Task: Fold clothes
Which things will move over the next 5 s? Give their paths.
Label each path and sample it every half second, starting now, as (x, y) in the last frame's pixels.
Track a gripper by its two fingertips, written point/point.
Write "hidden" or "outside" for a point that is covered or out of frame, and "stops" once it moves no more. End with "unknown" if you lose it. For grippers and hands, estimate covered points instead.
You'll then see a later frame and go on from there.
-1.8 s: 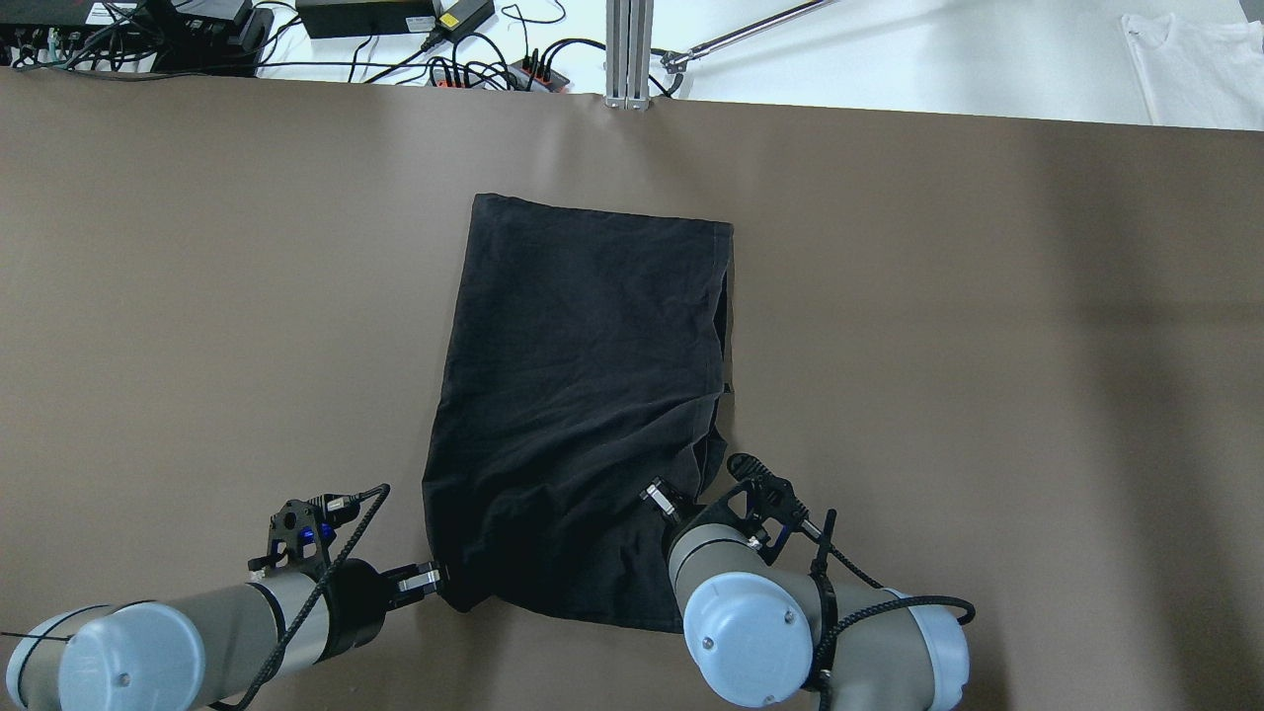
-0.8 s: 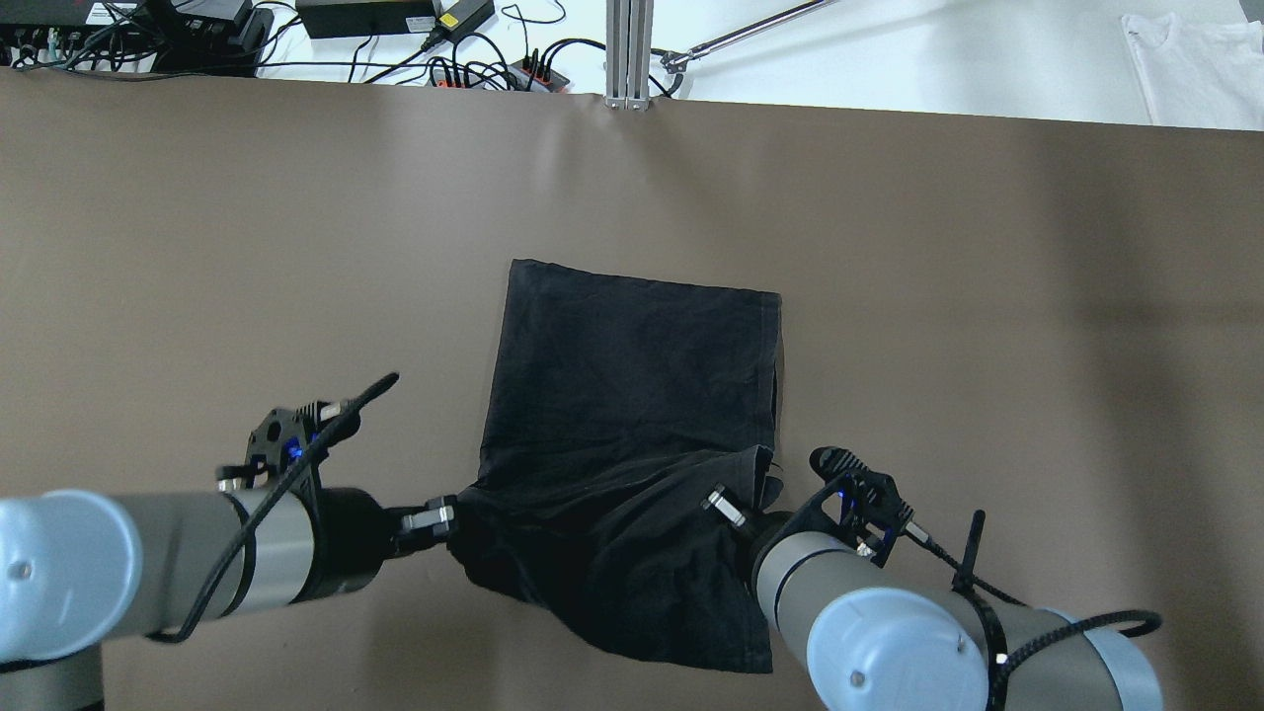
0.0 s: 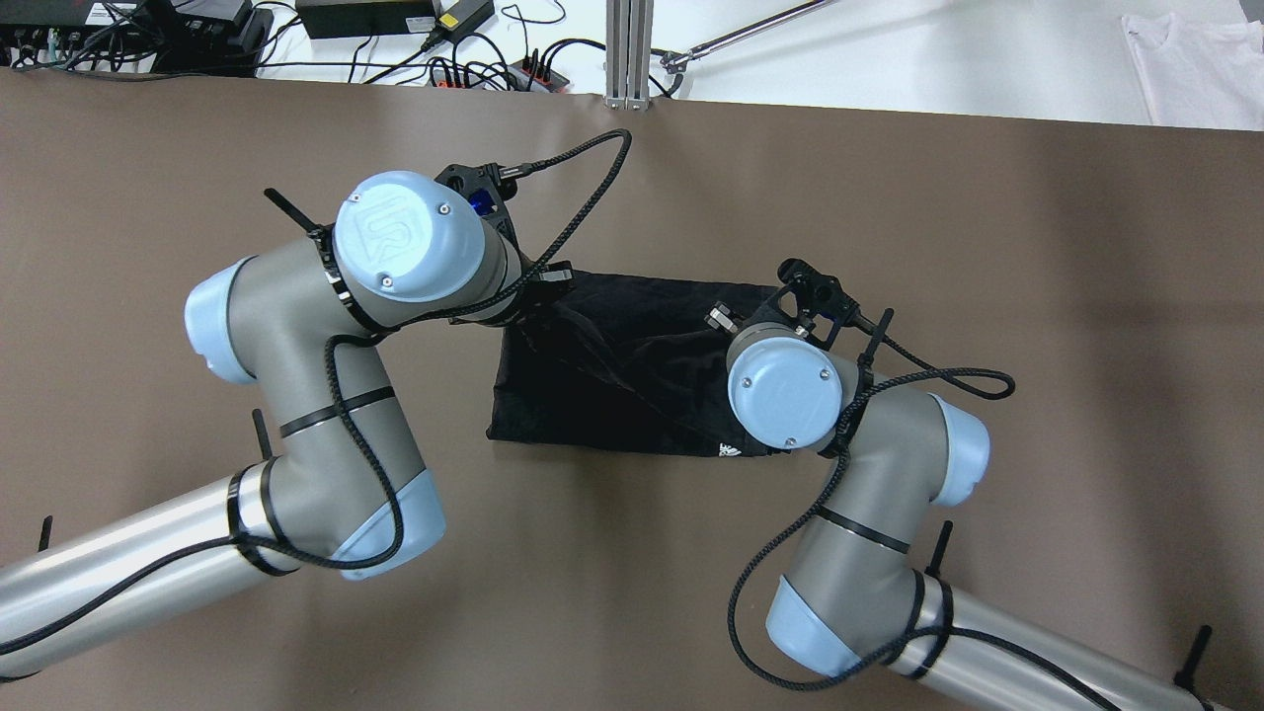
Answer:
left gripper: (579, 277)/(579, 284) (572, 253)/(576, 268) (565, 232)/(570, 253) (553, 236)/(556, 256) (546, 239)/(549, 259) (541, 241)/(545, 261) (540, 241)/(544, 261) (539, 241)/(543, 261) (539, 241)/(543, 261) (539, 249)/(543, 270) (547, 299)/(550, 319)
right gripper: (701, 316)/(709, 308) (693, 295)/(703, 283) (685, 283)/(697, 268) (678, 367)/(691, 348) (672, 407)/(686, 388) (673, 403)/(684, 390) (682, 364)/(690, 356) (695, 318)/(703, 310) (702, 262)/(713, 250) (683, 195)/(696, 179) (689, 191)/(702, 175)

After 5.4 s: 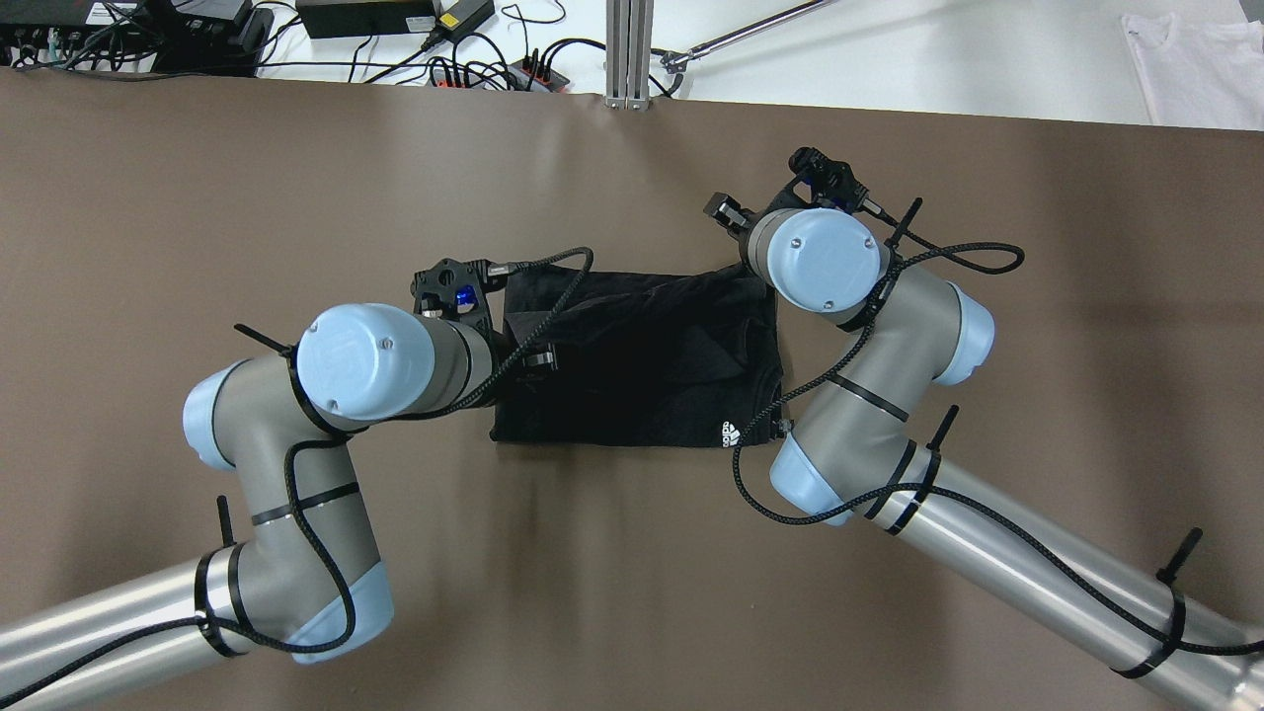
left gripper: (555, 348)/(557, 367) (560, 336)/(562, 347) (581, 313)/(583, 321) (579, 301)/(580, 313) (577, 294)/(577, 311) (588, 317)/(588, 331) (598, 330)/(598, 341) (584, 292)/(584, 302) (553, 238)/(552, 253) (554, 255)/(552, 277) (550, 341)/(548, 363)
right gripper: (705, 209)/(717, 194) (710, 223)/(722, 207) (711, 229)/(723, 213) stops

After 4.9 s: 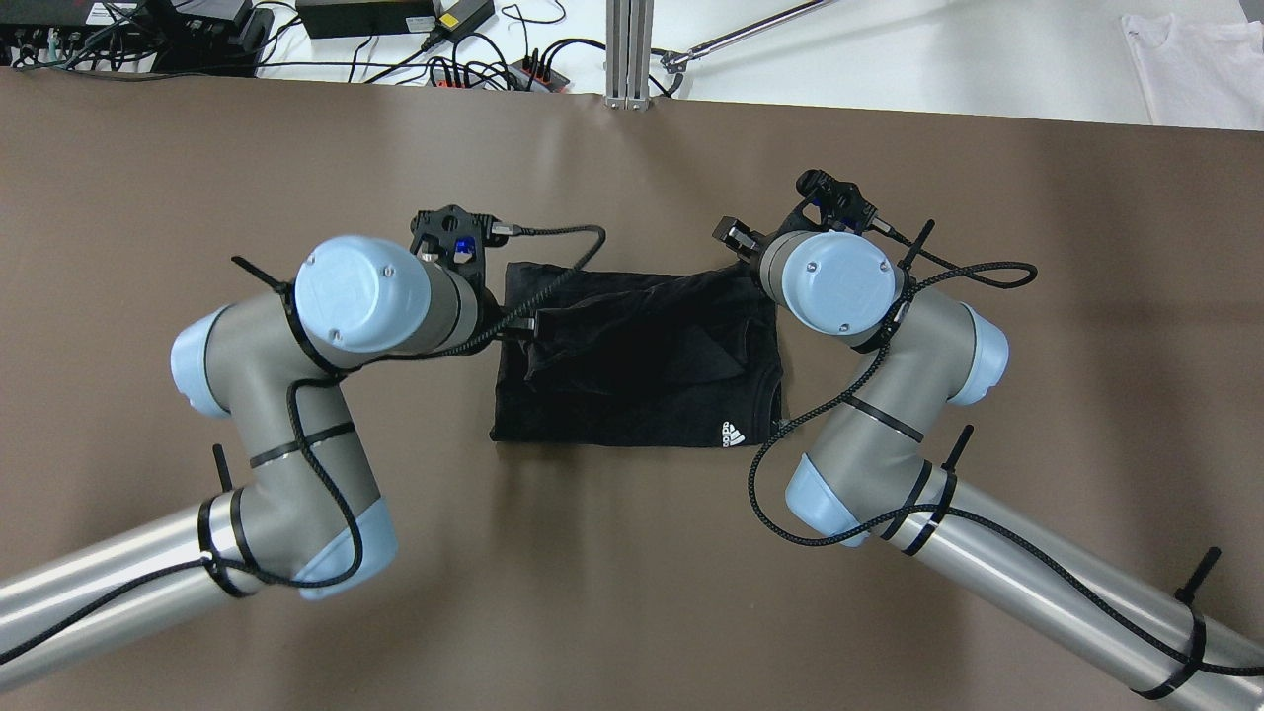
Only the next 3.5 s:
left gripper: (541, 320)/(539, 342) (580, 410)/(578, 431) (600, 342)/(600, 354) (596, 255)/(596, 264) (561, 192)/(561, 208) (464, 140)/(463, 158) (266, 201)/(261, 220) outside
right gripper: (713, 235)/(725, 219) (713, 235)/(725, 219) (714, 236)/(726, 221) (715, 237)/(727, 221) (717, 239)/(728, 223) (744, 250)/(754, 234) (874, 298)/(874, 279) (1174, 316)/(1167, 297)

